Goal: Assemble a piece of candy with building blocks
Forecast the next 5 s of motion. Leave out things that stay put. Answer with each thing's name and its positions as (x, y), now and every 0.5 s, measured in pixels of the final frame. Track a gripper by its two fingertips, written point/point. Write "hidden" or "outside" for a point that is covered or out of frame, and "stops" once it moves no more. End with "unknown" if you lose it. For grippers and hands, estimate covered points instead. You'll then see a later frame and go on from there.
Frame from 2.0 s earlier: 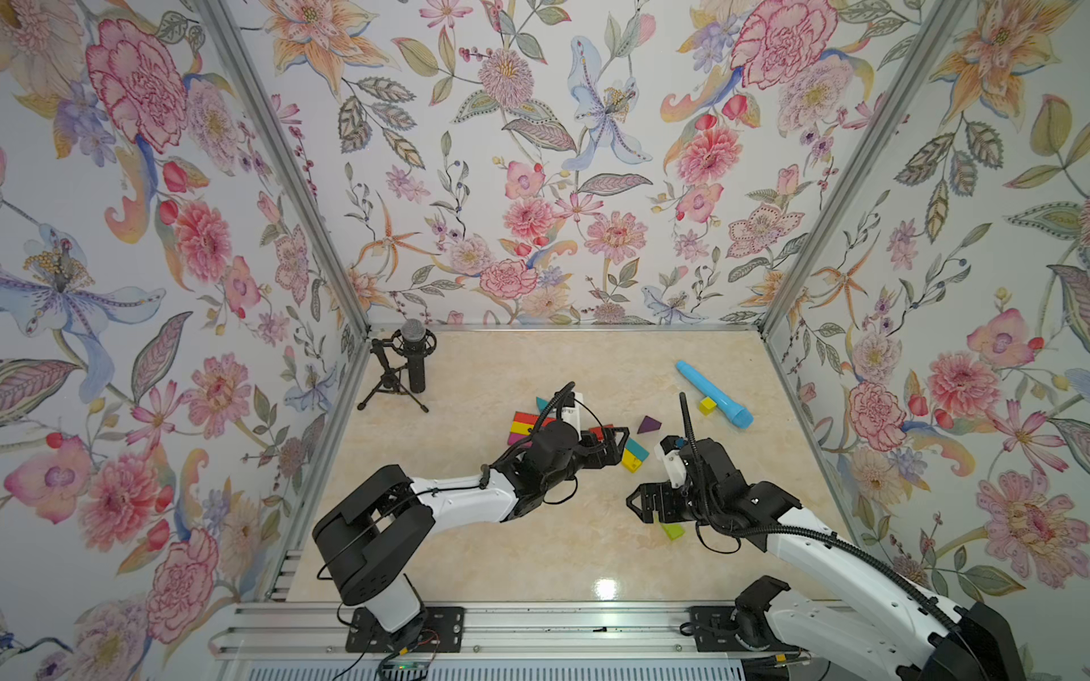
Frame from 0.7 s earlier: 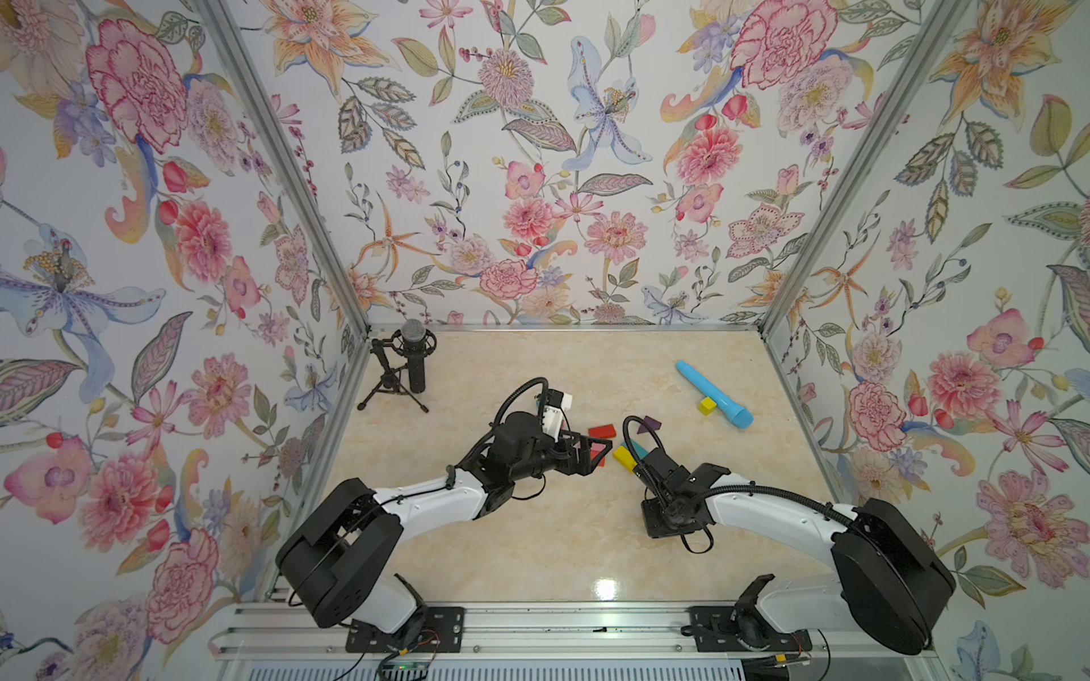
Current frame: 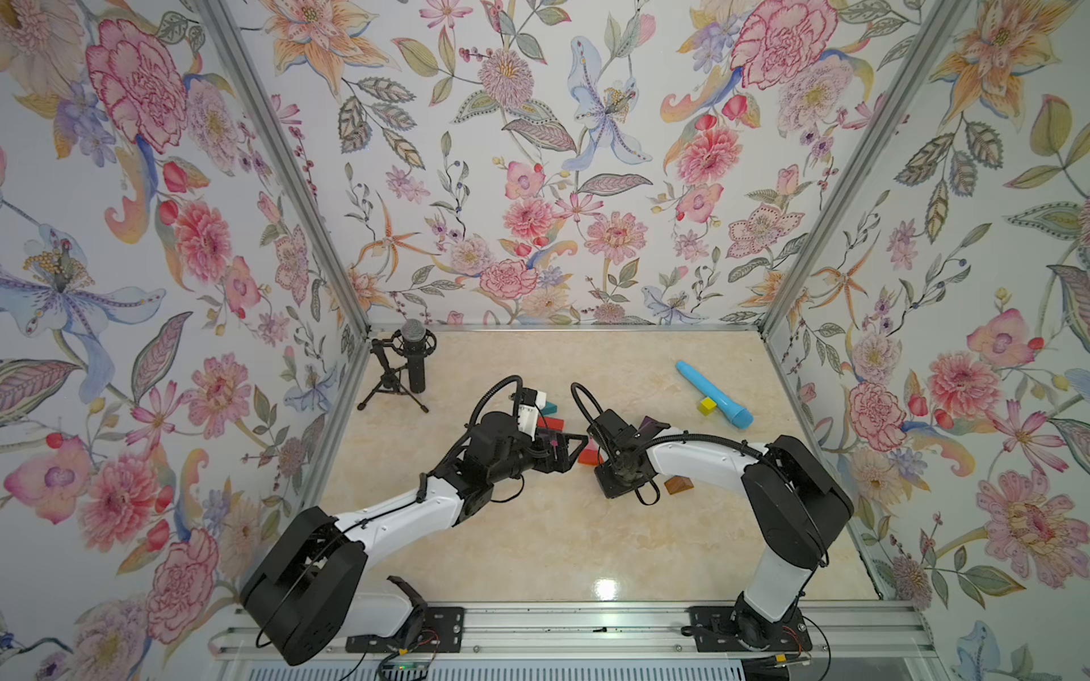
robot's left gripper: (555, 433)/(586, 440) (554, 434)/(586, 440) (552, 433)/(584, 439) (550, 432)/(583, 439) (550, 433)/(583, 439) (554, 434)/(587, 438) (577, 446)/(610, 436) (578, 434)/(608, 418) (577, 434)/(607, 417) (577, 440)/(606, 421) (585, 435)/(613, 416)
robot's right gripper: (608, 489)/(620, 484) (613, 480)/(631, 472) (601, 485)/(621, 478) (599, 491)/(618, 484) (612, 480)/(631, 475) (607, 471)/(634, 465) (641, 431)/(676, 435) (640, 435)/(672, 439) (645, 436)/(675, 440) stops

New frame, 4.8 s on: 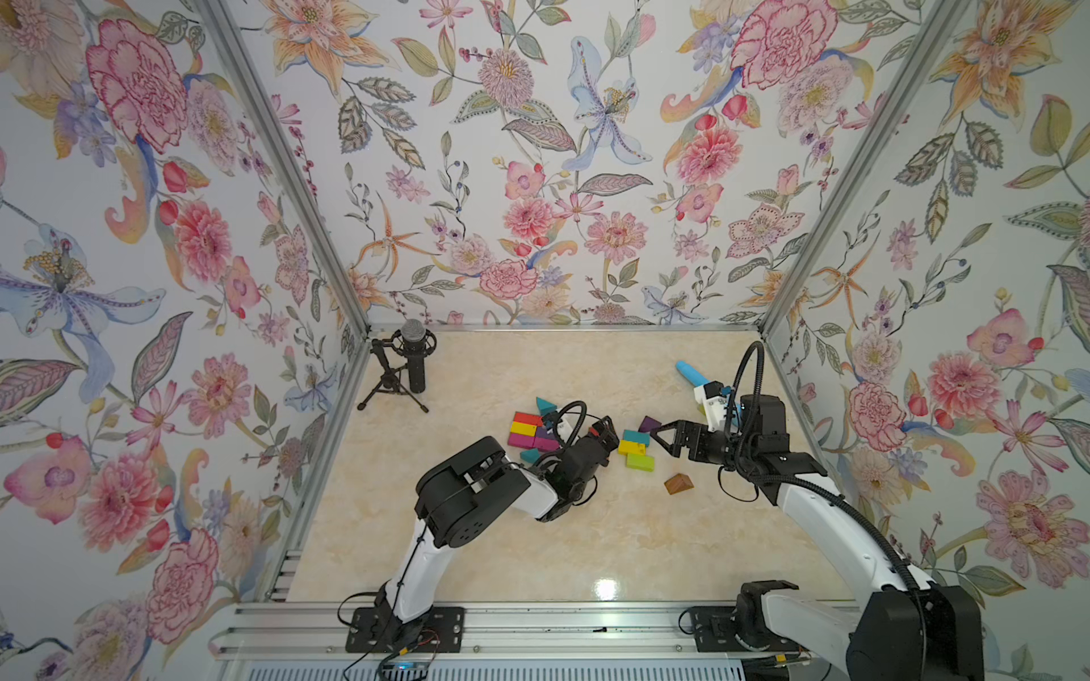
robot's left gripper: (581, 437)/(609, 419) (588, 433)/(616, 415) (598, 431)/(625, 413) (600, 431)/(628, 413) (593, 397)/(628, 388) (611, 372)/(642, 375) (604, 397)/(634, 405) (607, 406)/(630, 413) stops

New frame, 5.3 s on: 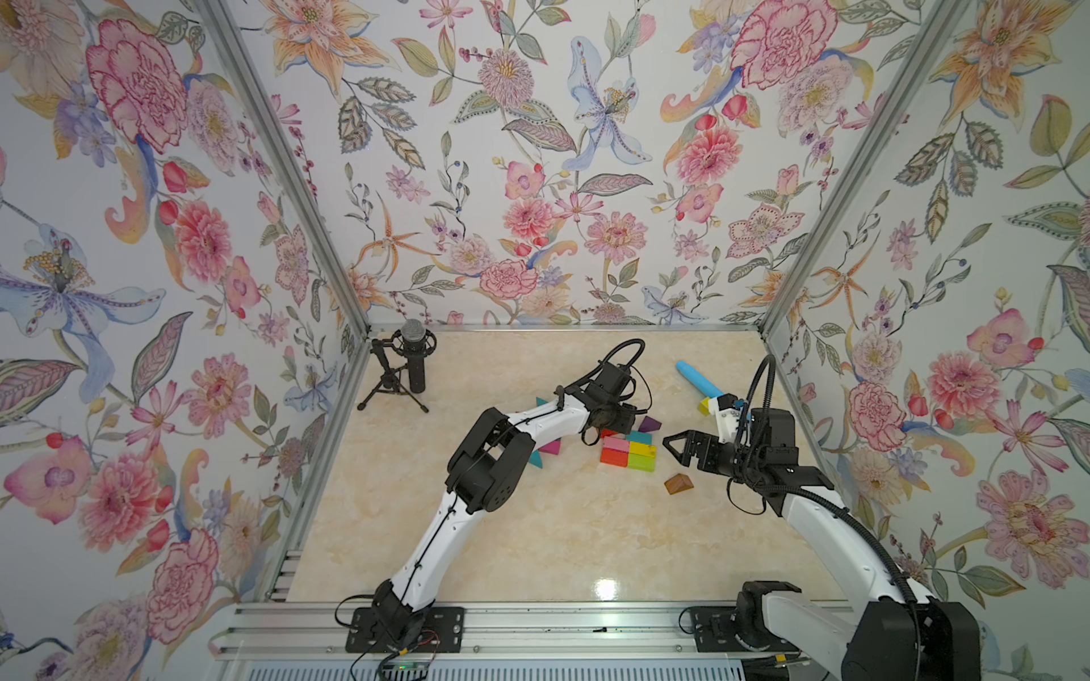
robot's left gripper: (615, 415)/(635, 421) (622, 420)/(641, 427) (618, 418)/(646, 426) (593, 423)/(627, 419) (597, 428)/(628, 420) (602, 430)/(634, 422) (608, 423)/(639, 416) (606, 417)/(641, 416) (597, 436)/(635, 442) (615, 468)/(651, 474) (632, 475)/(665, 477)

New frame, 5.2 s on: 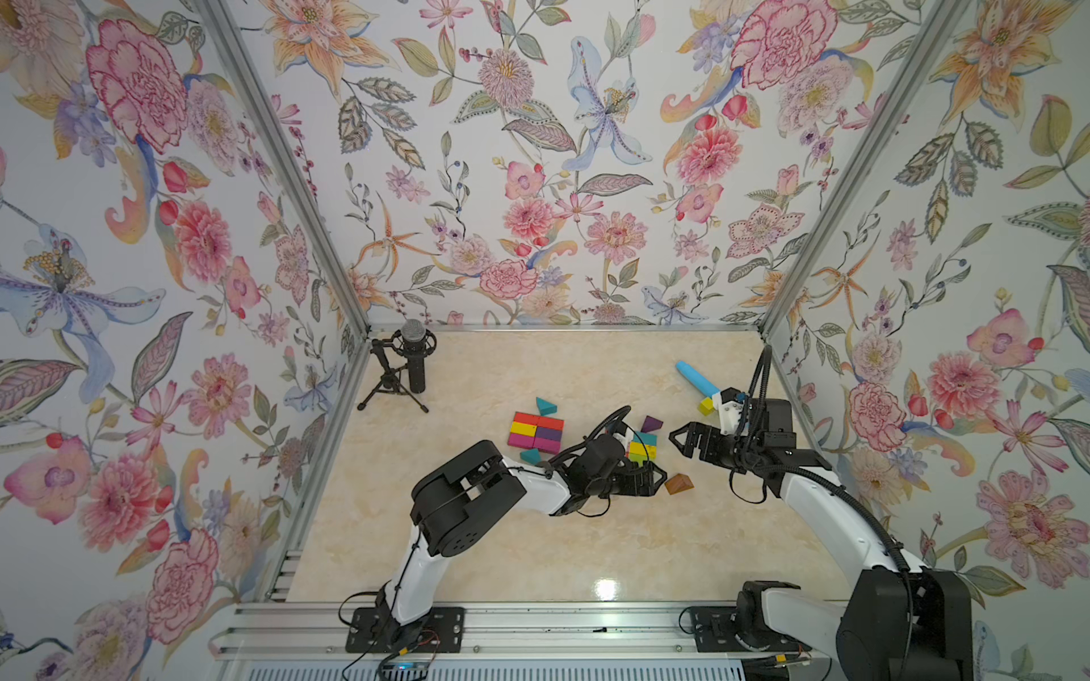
robot's left gripper: (634, 476)/(667, 477) (631, 470)/(663, 471) (632, 468)/(664, 470) (628, 453)/(657, 457) (584, 435)/(615, 441) (578, 440)/(608, 444) (571, 440)/(601, 443) (567, 441)/(596, 442) (565, 440)/(594, 442) (563, 436)/(592, 438) (555, 433)/(585, 434)
robot's right gripper: (671, 436)/(704, 446) (672, 435)/(705, 446) (672, 437)/(705, 447) (659, 415)/(695, 419) (640, 423)/(675, 423) (640, 432)/(668, 431) (637, 420)/(659, 419) (637, 418)/(664, 417) (642, 417)/(662, 418) (632, 418)/(650, 418) (621, 409)/(640, 408)

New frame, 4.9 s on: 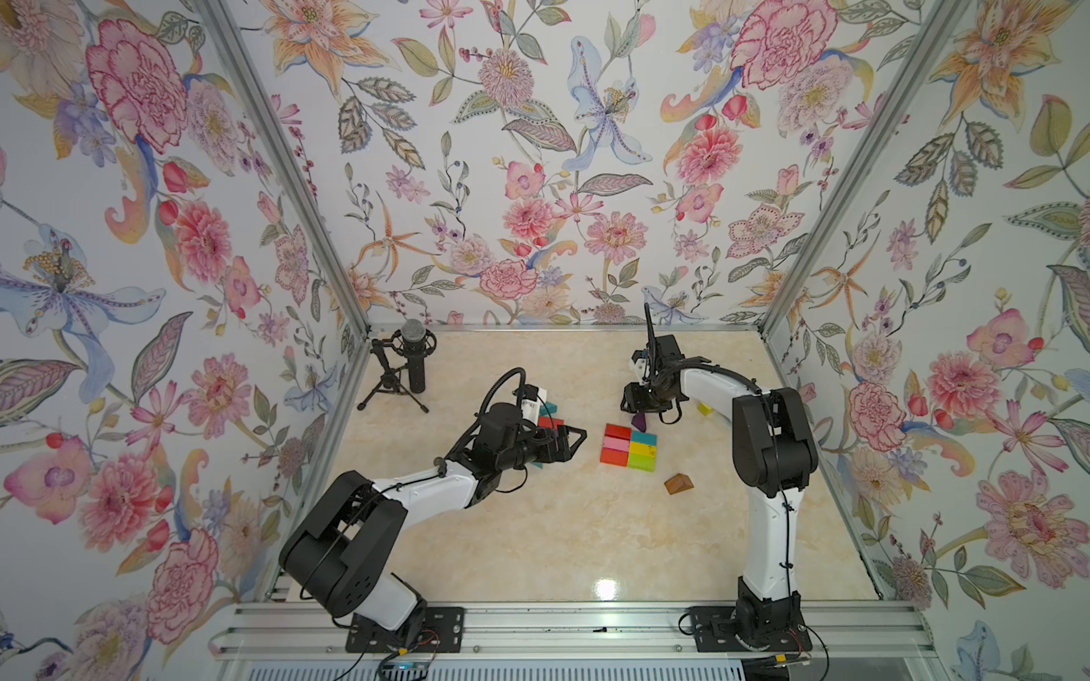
robot's left gripper: (555, 433)/(585, 434) (550, 435)/(582, 437) (547, 433)/(579, 435) (547, 435)/(578, 437) (547, 435)/(578, 437) (546, 437)/(577, 439) (546, 437)/(577, 439) (546, 437)/(577, 439) (546, 437)/(577, 439) (546, 438)/(578, 440) (577, 427)/(613, 443)

